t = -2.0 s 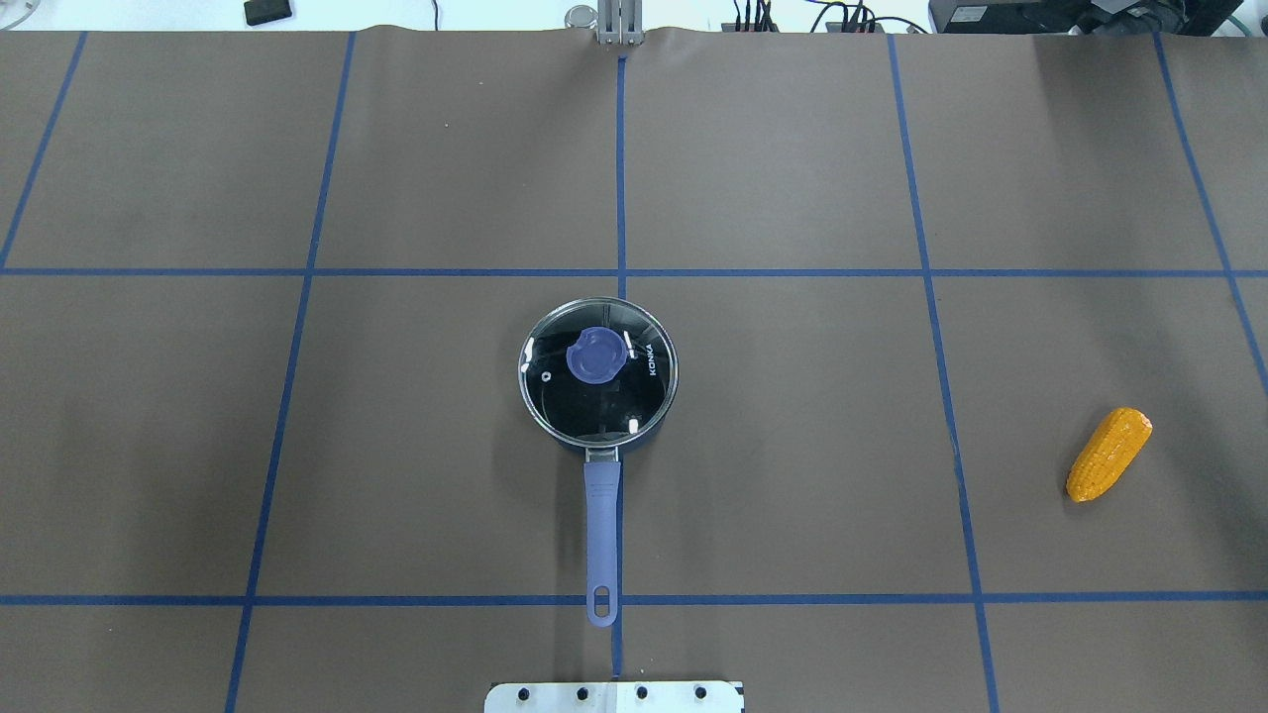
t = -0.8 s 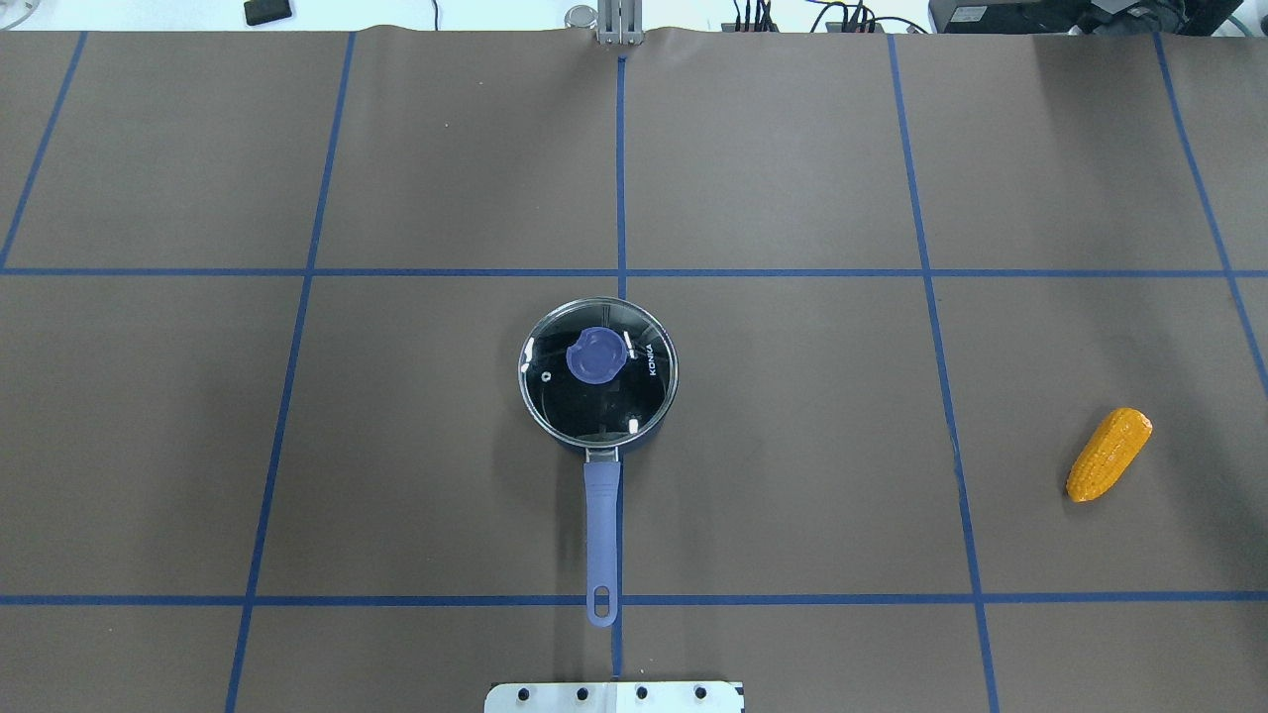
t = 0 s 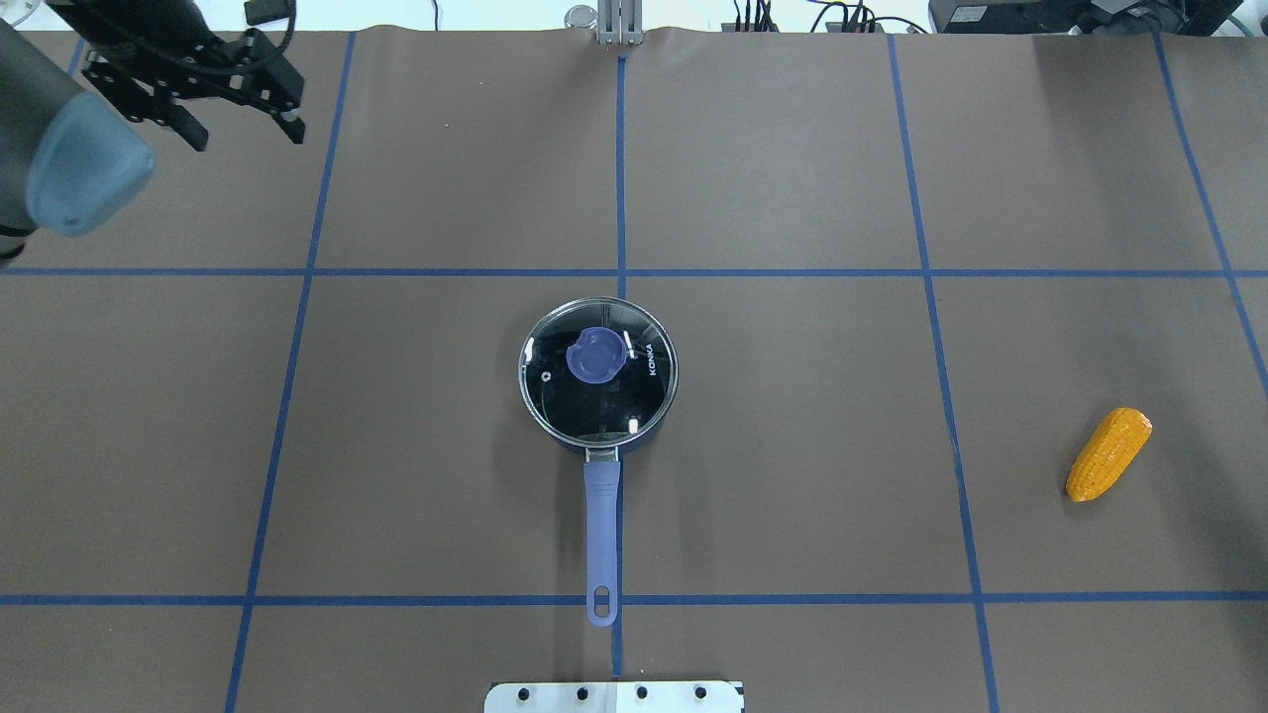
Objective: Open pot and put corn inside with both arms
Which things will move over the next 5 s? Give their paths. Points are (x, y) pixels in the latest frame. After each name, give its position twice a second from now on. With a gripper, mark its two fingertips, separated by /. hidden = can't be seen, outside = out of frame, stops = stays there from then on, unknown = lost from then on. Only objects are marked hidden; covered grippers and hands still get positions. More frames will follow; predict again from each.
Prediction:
yellow corn cob: (1109, 454) (1109, 454) (1109, 454) (1109, 454) (1109, 454) (1109, 454) (1109, 454) (1108, 456) (1103, 462) (1087, 455) (1071, 448)
robot's left gripper: (208, 145)/(298, 139) (371, 205)/(461, 199) (451, 254)/(542, 251) (497, 295)/(587, 297) (520, 316)/(611, 318) (522, 318)/(613, 321) (521, 320)/(611, 322) (519, 320)/(610, 323) (519, 320)/(610, 323) (520, 323)/(611, 325) (533, 333)/(621, 334)
robot's right gripper: outside outside (1180, 379)/(1266, 402) (1120, 414)/(1200, 439) (1096, 421)/(1173, 445) (1078, 420)/(1154, 443) (1075, 428)/(1148, 449) (1078, 433)/(1144, 452) (1084, 438)/(1124, 449) (1080, 437)/(1116, 447) (1057, 426)/(1092, 435)

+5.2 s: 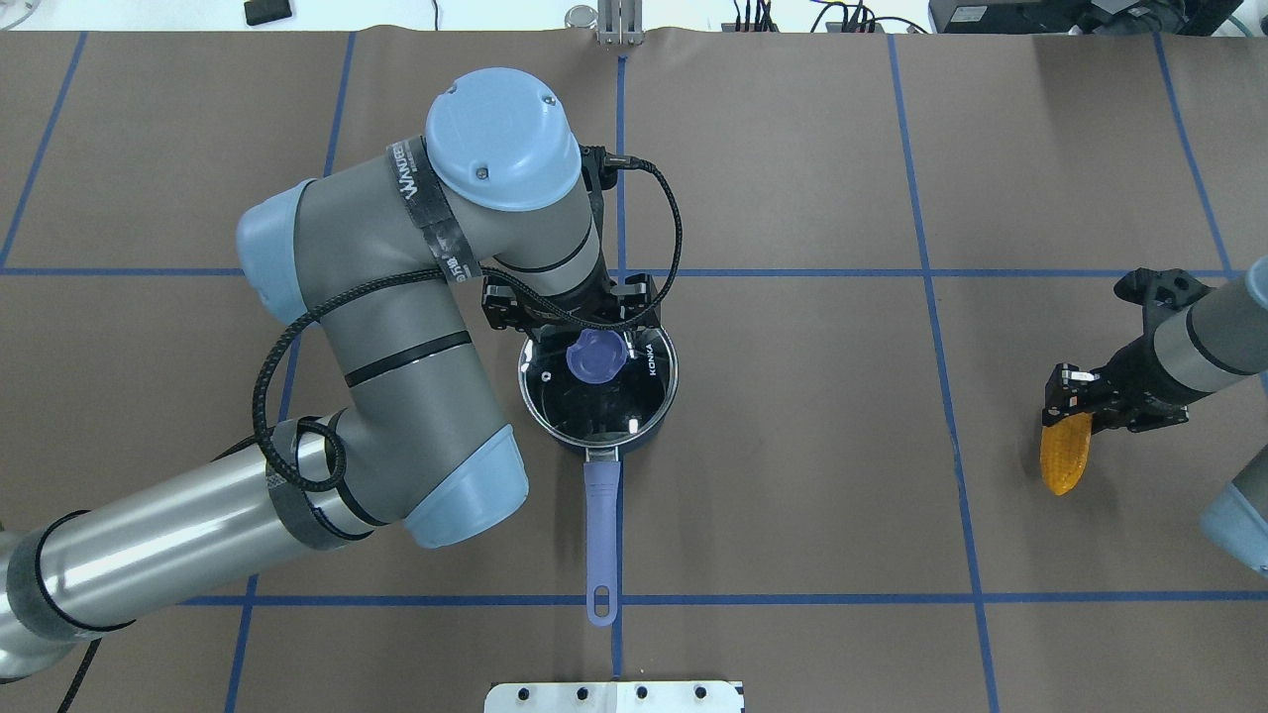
glass lid with blue knob: (598, 370) (598, 370) (598, 370) (598, 370) (598, 370) (600, 370) (601, 369) (597, 365) (515, 327) (404, 276) (291, 241)
yellow corn cob: (1066, 446) (1046, 435) (1027, 424) (1007, 410) (994, 400) (992, 401) (980, 399) (954, 392) (877, 380) (782, 366) (691, 364)
robot's left gripper: (540, 332)/(627, 332) (543, 331)/(628, 332) (552, 343)/(636, 346) (562, 344)/(643, 350) (564, 350)/(642, 356) (572, 363)/(642, 368) (574, 368)/(630, 372) (576, 363)/(634, 368) (503, 318)/(561, 323) (373, 253)/(428, 263) (254, 225)/(306, 241)
robot's right gripper: (1048, 420)/(1082, 429) (1030, 414)/(1064, 422) (1012, 402)/(1045, 410) (983, 381)/(1016, 389) (973, 373)/(1006, 381) (972, 374)/(1005, 382) (970, 376)/(1003, 383) (948, 367)/(981, 375) (847, 341)/(880, 347) (760, 324)/(795, 329) (665, 335)/(703, 336)

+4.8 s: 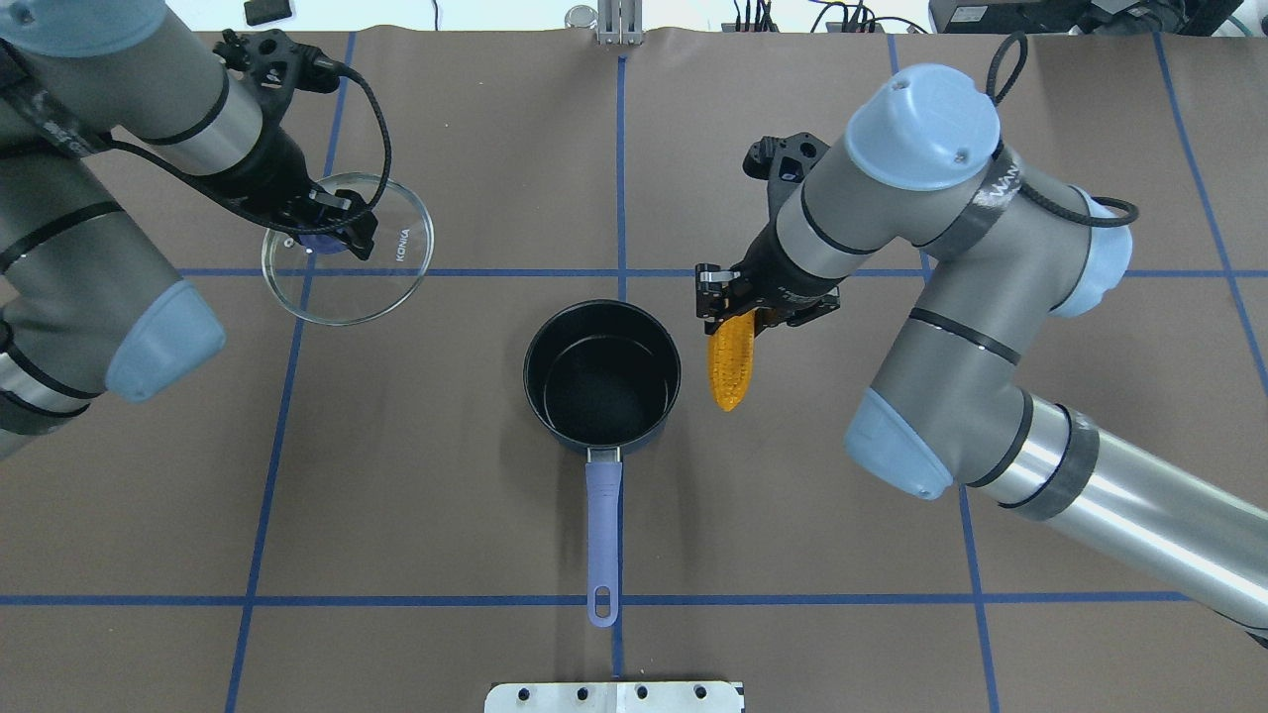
glass lid with blue knob: (347, 250) (242, 238) (194, 252) (171, 266) (166, 279) (169, 289) (189, 304) (204, 321) (210, 330) stops
yellow corn cob: (733, 358) (658, 370) (637, 383) (627, 397) (629, 393) stops
robot's left gripper: (310, 237)/(364, 250) (198, 223)/(247, 242) (147, 245)/(192, 264) (132, 254)/(174, 273) (112, 279)/(154, 297) (134, 278)/(177, 291) (158, 298)/(200, 310) (179, 317)/(220, 328) stops
robot's right gripper: (710, 328)/(747, 331) (633, 341)/(672, 341) (612, 357)/(650, 353) (600, 372)/(641, 366) (571, 368)/(648, 360) (567, 366)/(649, 356) (567, 366)/(650, 357) (568, 366)/(651, 356) (572, 360)/(655, 351) stops

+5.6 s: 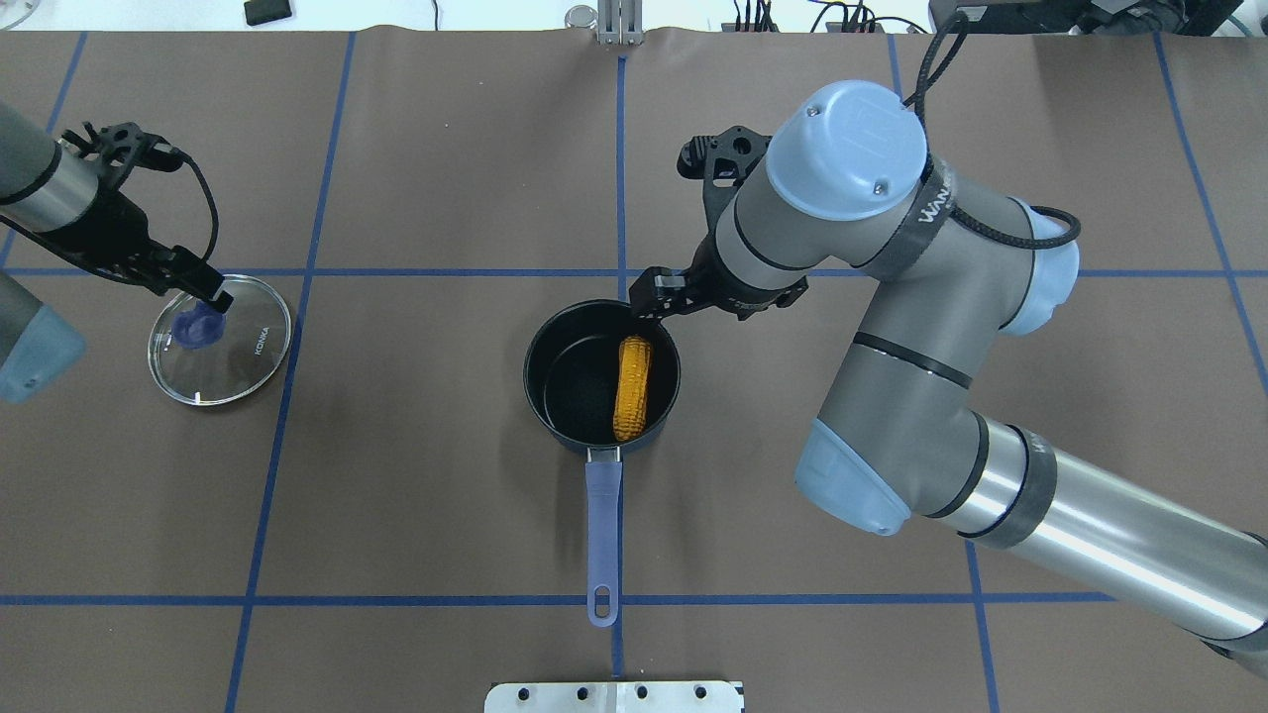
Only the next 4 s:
robot's left gripper: (165, 287)/(223, 303) (103, 221)/(163, 238) outside/(28, 208) outside outside outside outside outside outside
robot's right gripper: (654, 319)/(735, 312) (718, 280)/(797, 272) (841, 220)/(916, 207) (1004, 184)/(1081, 179) (1166, 228)/(1244, 221) outside outside stops

